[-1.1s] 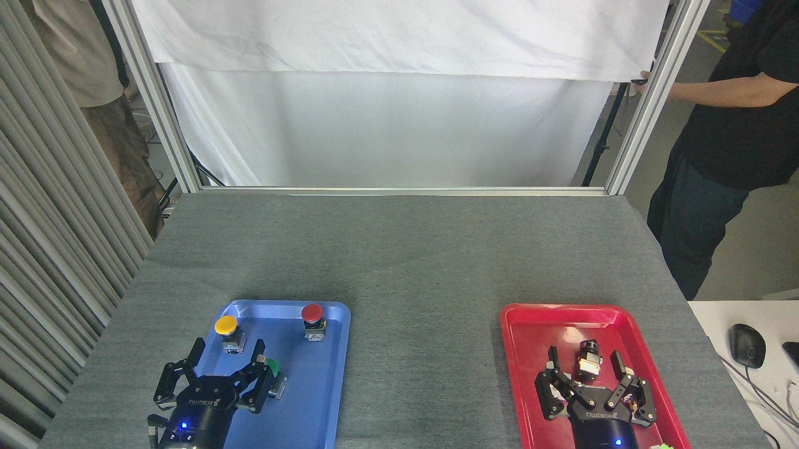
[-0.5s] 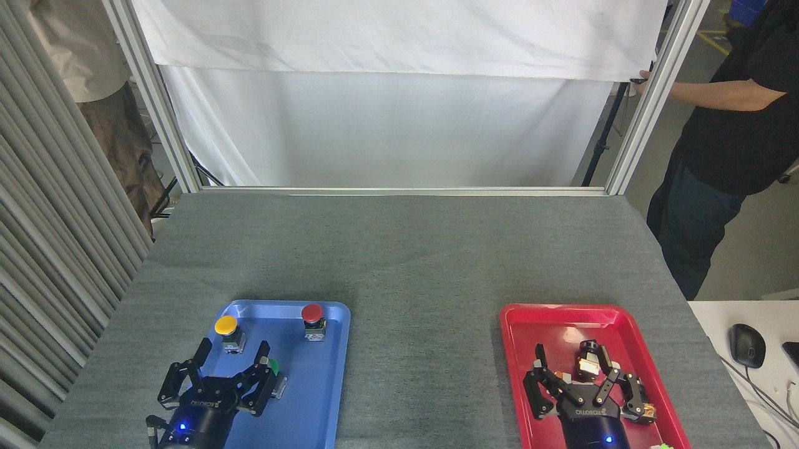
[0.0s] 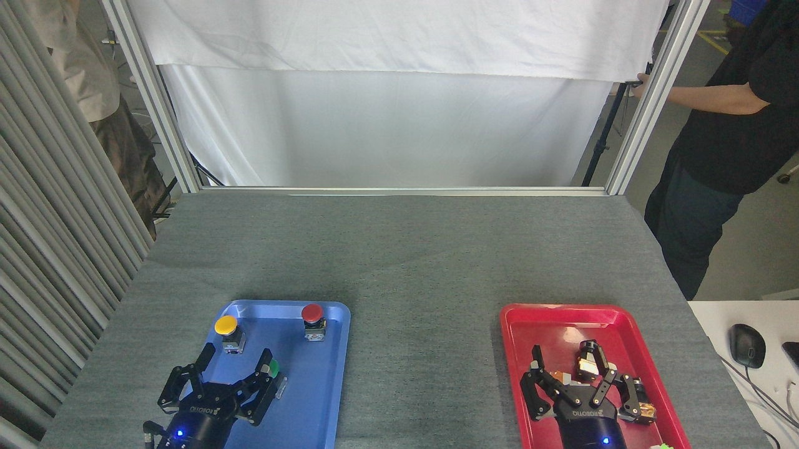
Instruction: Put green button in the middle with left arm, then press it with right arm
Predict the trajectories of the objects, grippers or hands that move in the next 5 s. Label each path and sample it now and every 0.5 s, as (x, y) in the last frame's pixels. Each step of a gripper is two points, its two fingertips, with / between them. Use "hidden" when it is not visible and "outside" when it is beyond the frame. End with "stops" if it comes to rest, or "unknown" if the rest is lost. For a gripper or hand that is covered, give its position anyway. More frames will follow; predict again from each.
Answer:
green push button: (271, 377) (271, 377) (271, 377) (271, 377) (271, 377) (271, 377) (313, 350) (431, 372) (440, 375) (418, 367) (418, 367)
robot's left gripper: (212, 341)/(264, 346) (204, 346)/(256, 351) (206, 356)/(258, 364) (229, 379)/(276, 388) (243, 368)/(286, 381) (266, 363)/(281, 367) (303, 342)/(303, 342) (446, 361)/(446, 361) (452, 361)/(452, 361) (407, 345)/(446, 372) (332, 330)/(381, 349)
robot's right gripper: (594, 347)/(537, 347) (592, 344)/(535, 343) (585, 339)/(528, 339) (588, 342)/(530, 341) (588, 341)/(530, 340) (580, 339)/(523, 340) (572, 335)/(515, 335) (567, 329)/(511, 330) (554, 332)/(499, 335) (545, 335)/(490, 337) (513, 333)/(492, 334)

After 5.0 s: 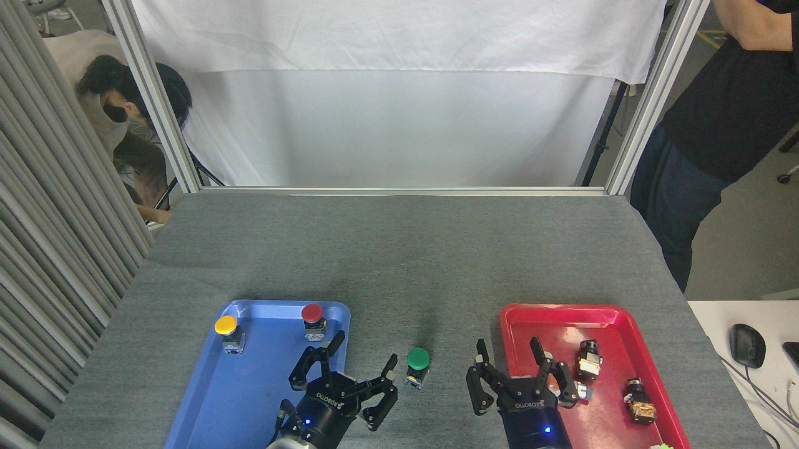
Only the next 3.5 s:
robot's left gripper: (338, 329)/(387, 349) (217, 365)/(271, 368) (215, 366)/(268, 367) (214, 366)/(268, 366) (215, 368)/(269, 368) (213, 367)/(267, 367) (216, 355)/(270, 356) (222, 353)/(275, 354)
robot's right gripper: (516, 333)/(492, 334) (442, 333)/(442, 333) (410, 350)/(410, 350) (410, 359)/(410, 359) (419, 343)/(415, 343) (487, 333)/(441, 339) (553, 340)/(499, 343) (575, 354)/(519, 353)

